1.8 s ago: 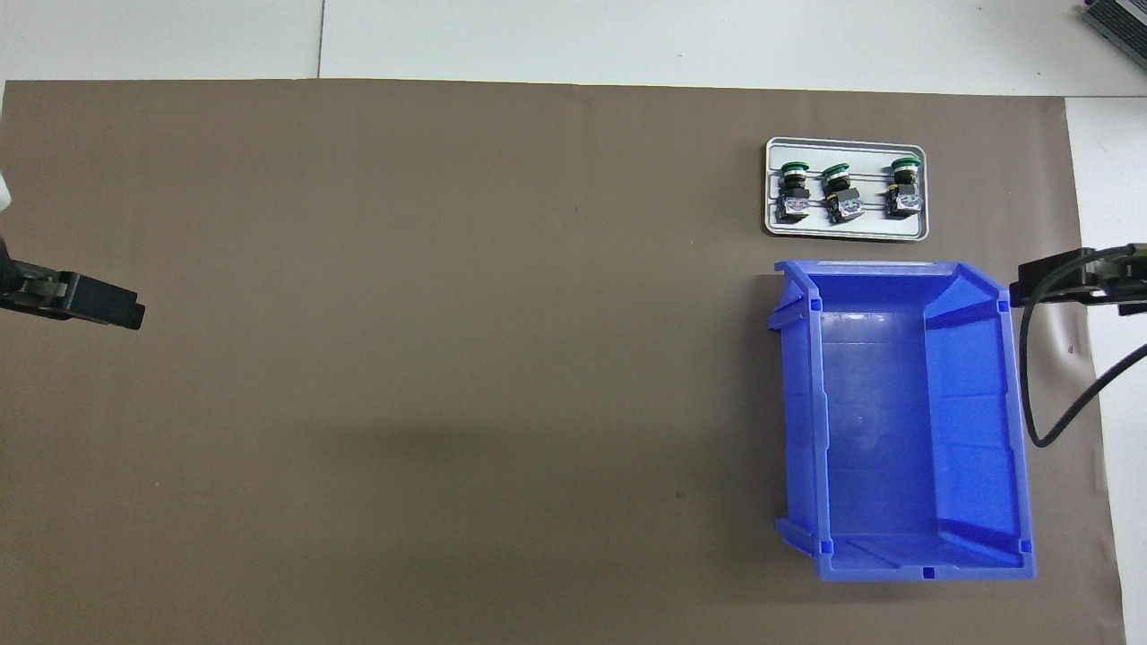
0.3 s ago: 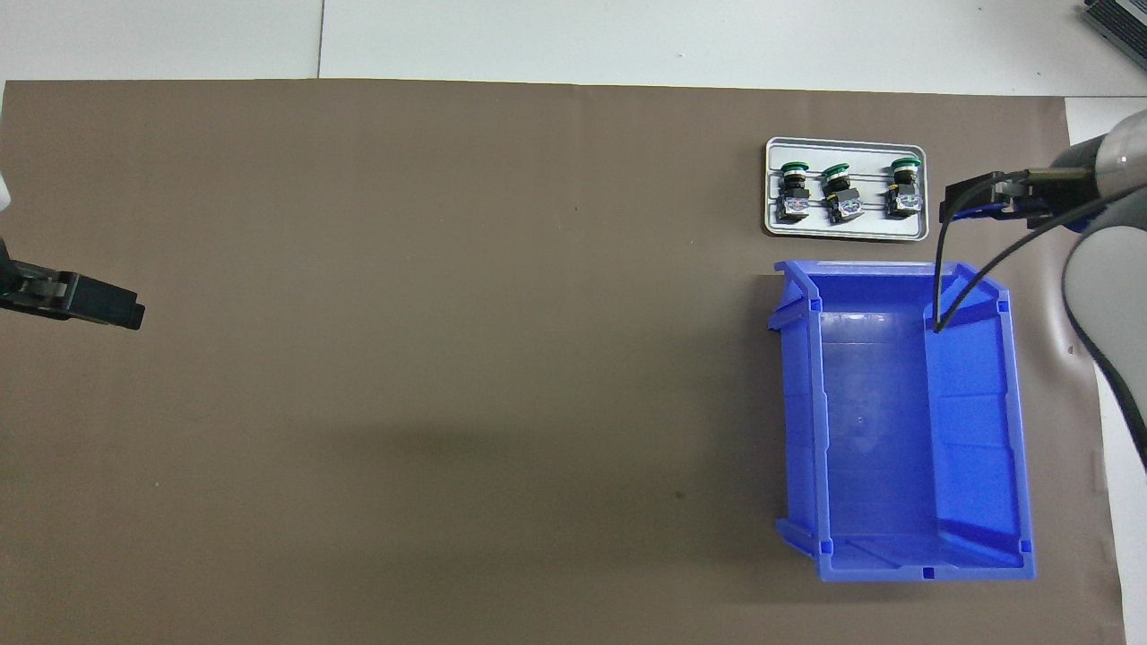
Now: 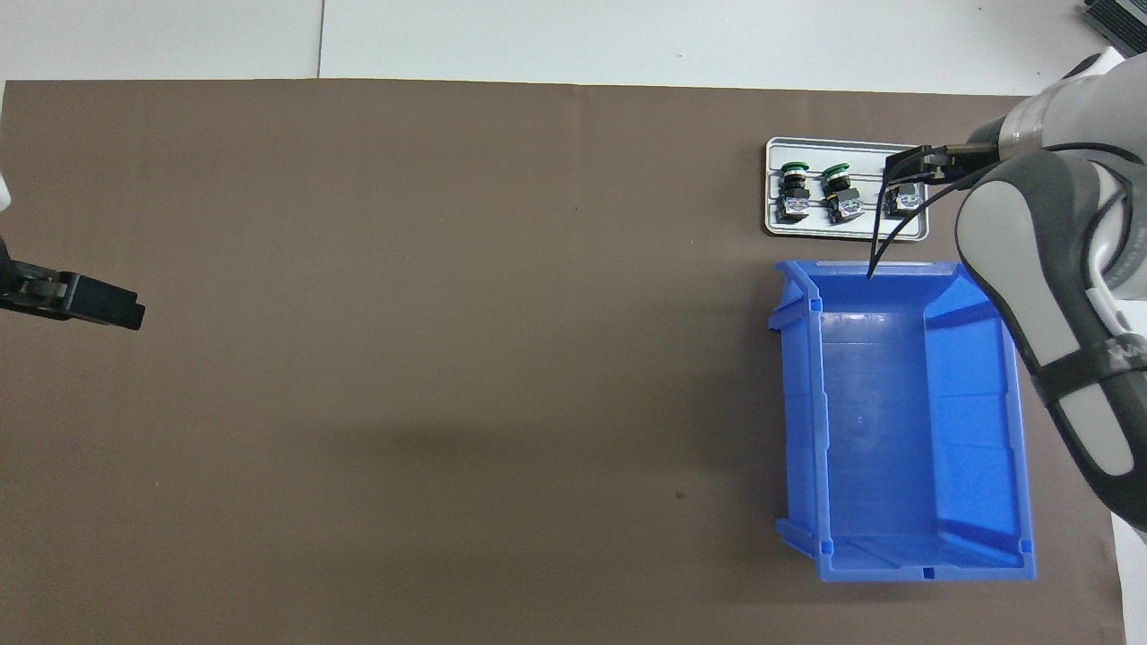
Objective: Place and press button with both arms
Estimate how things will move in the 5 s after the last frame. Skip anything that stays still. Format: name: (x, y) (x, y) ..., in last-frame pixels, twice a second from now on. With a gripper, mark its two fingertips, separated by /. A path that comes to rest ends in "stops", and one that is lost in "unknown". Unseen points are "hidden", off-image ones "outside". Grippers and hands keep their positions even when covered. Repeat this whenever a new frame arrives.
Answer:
green push button switch: (841, 193) (841, 193) (841, 193) (842, 190) (848, 178) hidden hidden hidden hidden (475, 330) (464, 351)
robot's right gripper: (958, 180)/(888, 178) (900, 177)/(841, 182) (877, 184)/(825, 194) (866, 193)/(829, 202) (859, 190)/(835, 196) (907, 151)/(876, 149) (805, 179)/(777, 159) (642, 244)/(627, 213) (505, 333)/(496, 304) (470, 346)/(464, 319) (461, 364)/(456, 336)

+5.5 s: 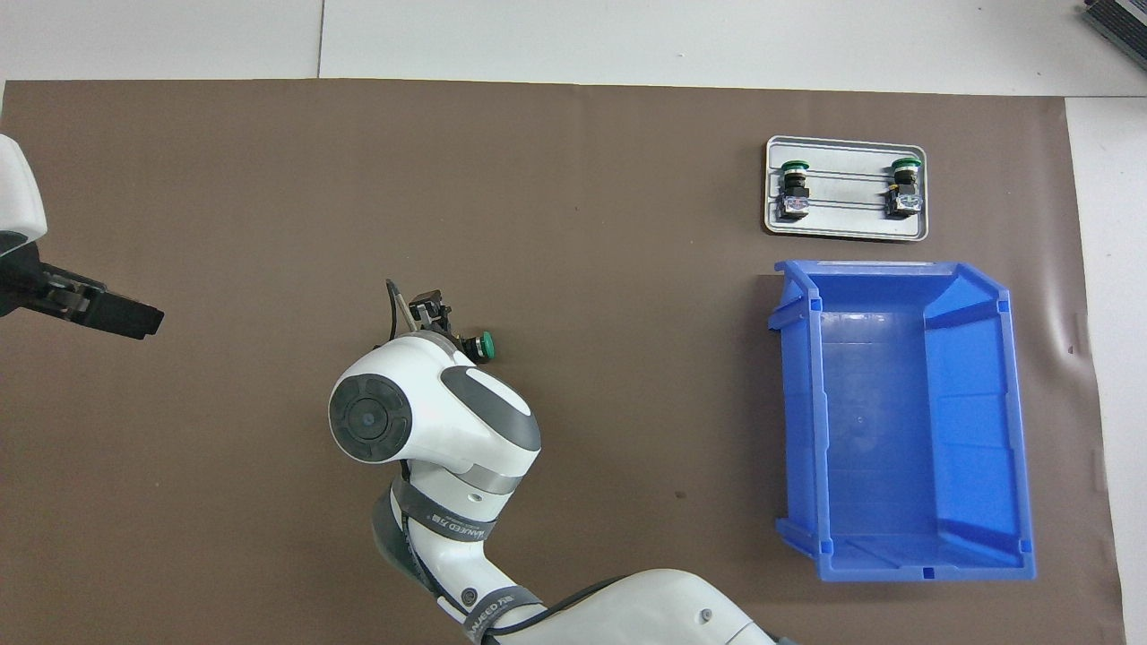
green push button switch: (464, 351) (464, 351) (464, 351) (464, 351) hidden hidden hidden hidden hidden (432, 285) (434, 287)
robot's left gripper: (148, 320)/(59, 287) (225, 327)/(172, 263) (364, 347)/(343, 280) (436, 342)/(420, 284) (486, 355)/(470, 303) (501, 366)/(485, 316) (494, 367)/(482, 330) (487, 344)/(478, 320) (460, 306)/(449, 282) (439, 297)/(429, 274) (453, 293)/(441, 270)
robot's right gripper: (465, 373)/(446, 312) (583, 291)/(541, 230) (803, 225)/(736, 175) (1022, 223)/(928, 190) outside/(1081, 281) outside/(1043, 287) (1131, 301)/(1026, 291) stops

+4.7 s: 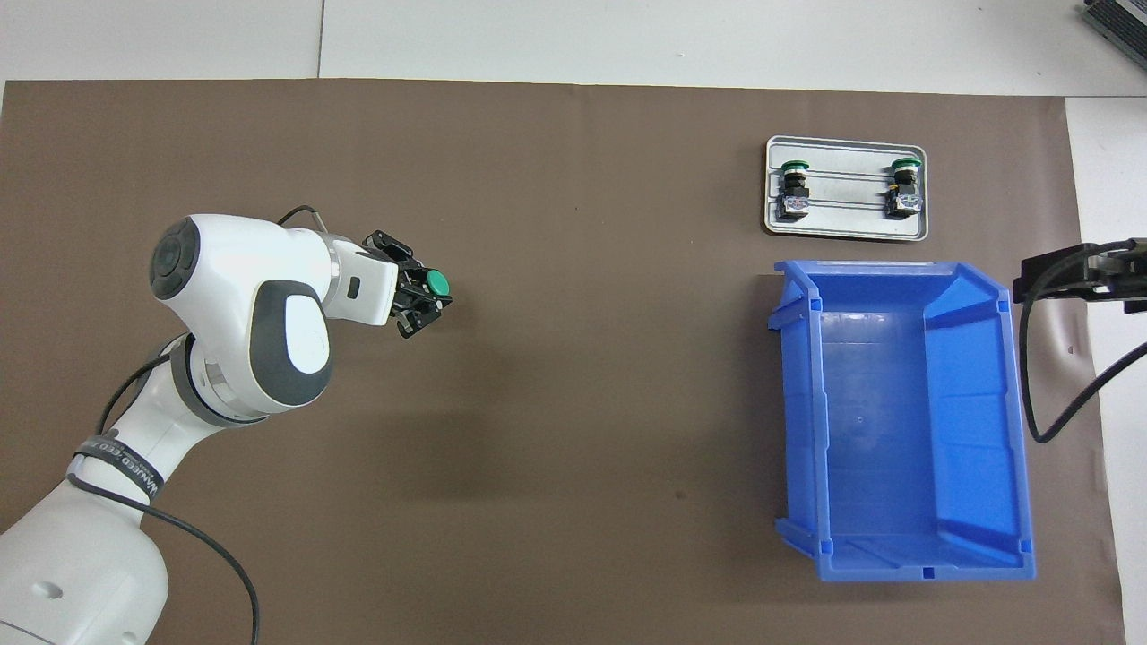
green push button switch: (432, 285) (435, 288) (451, 299) (445, 338) (451, 362) (449, 367) stops
robot's left gripper: (445, 297)/(434, 274) (449, 295)/(437, 272) (466, 302)/(452, 279) (459, 342)/(447, 317) (469, 376)/(456, 352) (470, 390)/(450, 352) (464, 398)/(439, 350) (412, 408)/(392, 359) (349, 386)/(335, 337) (318, 337)/(302, 300) (334, 296)/(334, 296)

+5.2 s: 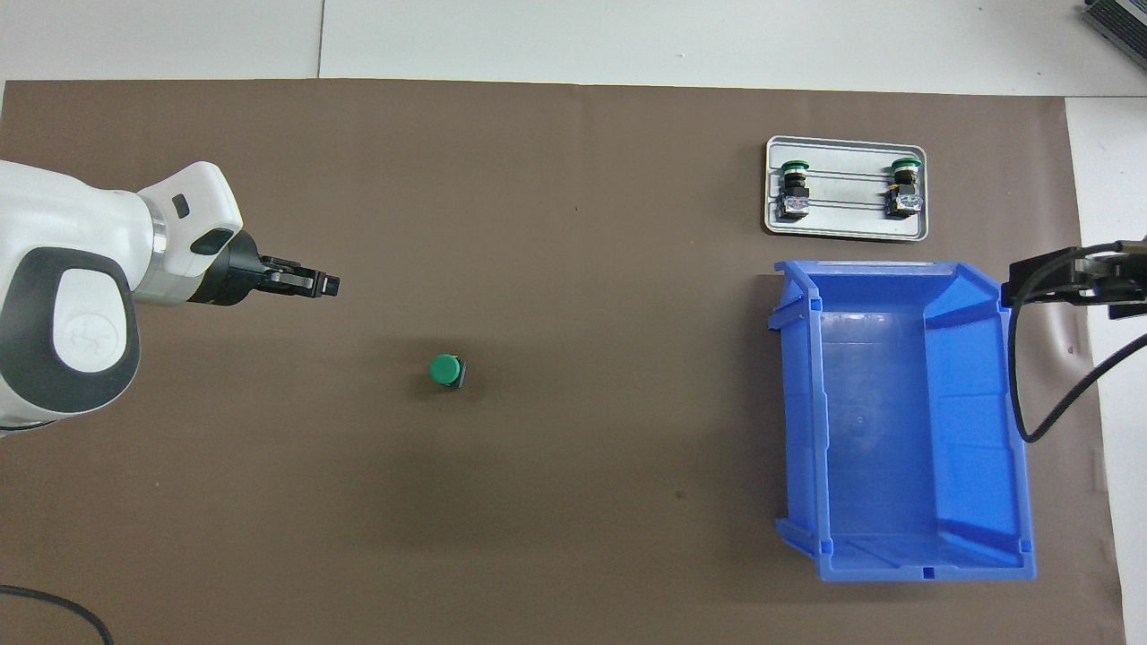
robot's left gripper: (331, 283)/(330, 283) (391, 309)/(390, 309) (432, 357)/(432, 357) (436, 358)/(435, 358) (388, 327)/(370, 324) (293, 300)/(217, 294) (161, 271)/(65, 264) (152, 283)/(54, 274) (146, 309)/(45, 299) (138, 310)/(37, 300) (136, 311)/(35, 301)
robot's right gripper: (1112, 306)/(1010, 296) (1112, 306)/(1010, 296) (1112, 306)/(1010, 296) (1112, 306)/(1010, 296) (1112, 306)/(1010, 296) (1030, 289)/(931, 283) (742, 296)/(657, 279) (545, 349)/(473, 327) (477, 366)/(412, 349) (487, 371)/(424, 356) (478, 381)/(415, 368)

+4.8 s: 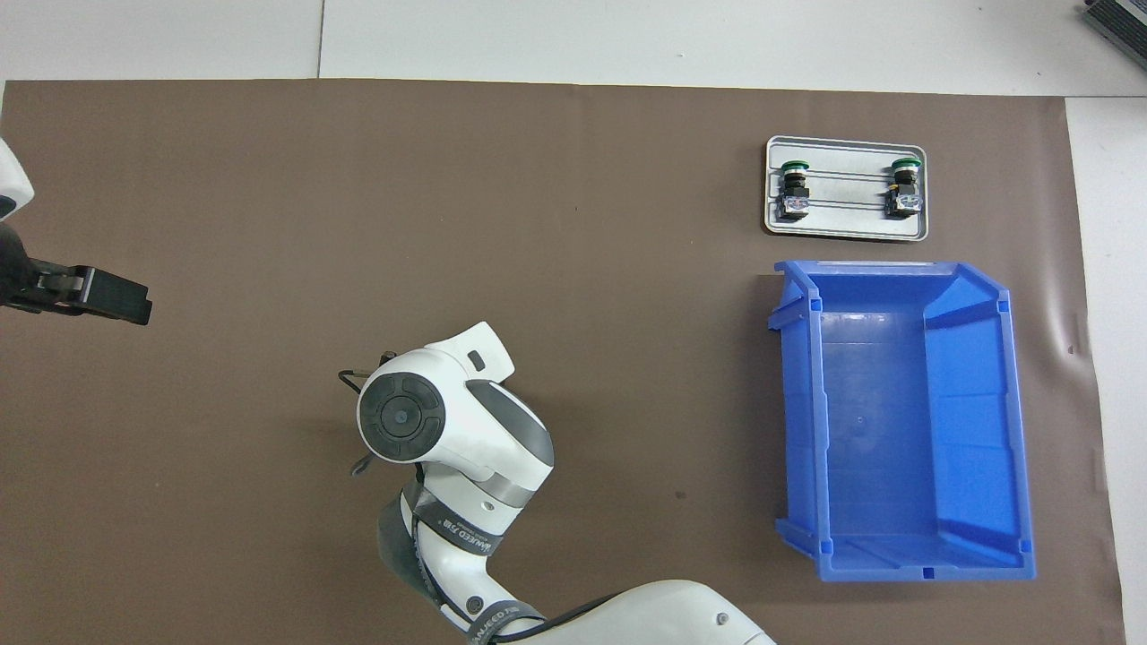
robot's right gripper: (481, 377)/(419, 364) (478, 378)/(419, 366) (465, 370)/(441, 365) (507, 325)/(482, 320) (691, 239)/(661, 236) (855, 249)/(826, 247) (905, 318)/(879, 318) (881, 347)/(857, 346) (890, 351)/(847, 350) (929, 311)/(862, 309) (1038, 272)/(952, 267)

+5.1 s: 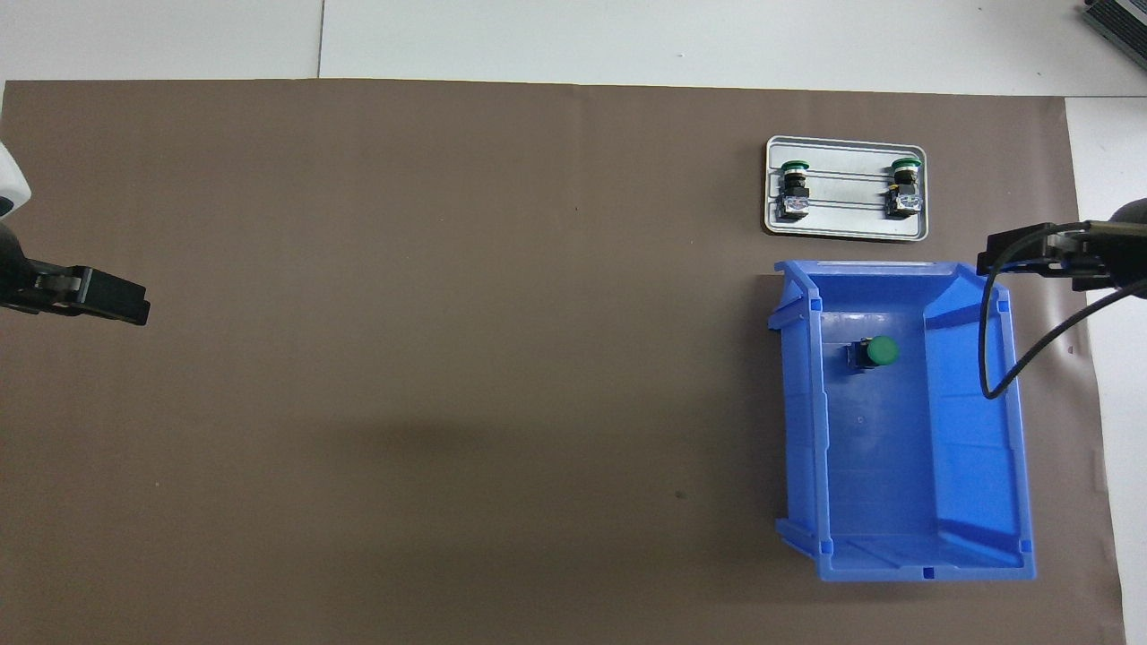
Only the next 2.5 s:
robot's right gripper: (1072, 278)/(982, 265) outside/(1075, 265) outside/(1041, 273) (1139, 282)/(1033, 277) (1130, 286)/(1025, 284) (1129, 286)/(1025, 284)

